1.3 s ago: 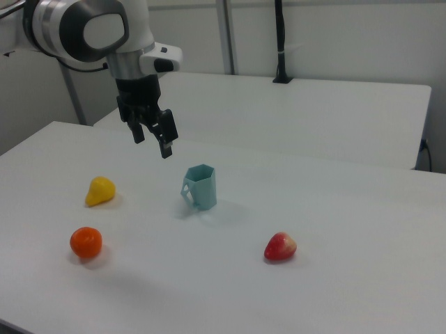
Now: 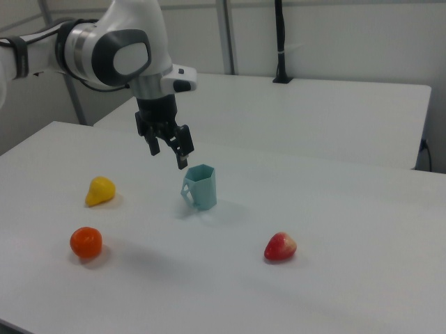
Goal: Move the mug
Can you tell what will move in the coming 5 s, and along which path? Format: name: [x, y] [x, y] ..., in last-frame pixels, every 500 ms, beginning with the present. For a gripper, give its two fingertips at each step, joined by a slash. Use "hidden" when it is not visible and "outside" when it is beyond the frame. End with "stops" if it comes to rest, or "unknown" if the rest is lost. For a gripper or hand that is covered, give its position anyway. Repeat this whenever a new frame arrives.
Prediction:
teal hexagonal mug: [200, 187] [200, 187] [200, 187] [200, 187] [200, 187] [200, 187] [198, 186] [198, 184] [200, 181] [201, 178] [200, 169]
gripper: [184, 166]/[159, 154] [179, 175]/[156, 164] [187, 185]/[167, 175] [190, 188]/[172, 178] [193, 193]/[175, 184] [194, 195]/[177, 187] [197, 199]/[184, 192] [193, 202]/[183, 197] [191, 201]/[186, 198] [191, 199]/[186, 196] [192, 186]/[186, 183]

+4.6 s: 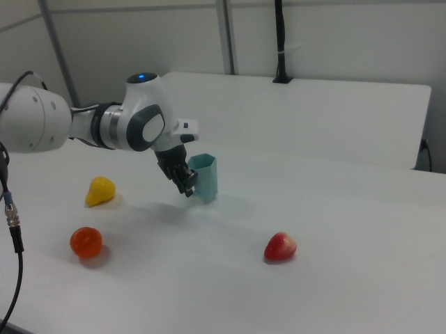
teal hexagonal mug: [201, 177] [199, 166] [198, 162] [200, 179] [200, 199] [200, 223] [199, 235] stops
gripper: [191, 196]/[186, 193] [191, 183]/[186, 180] [182, 176]/[177, 173] [184, 193]/[178, 190] [186, 223]/[181, 219] [184, 246]/[178, 242] [183, 255]/[178, 251] [186, 259]/[170, 247] [205, 202]/[183, 186] [205, 166]/[182, 151] [203, 168]/[180, 152]

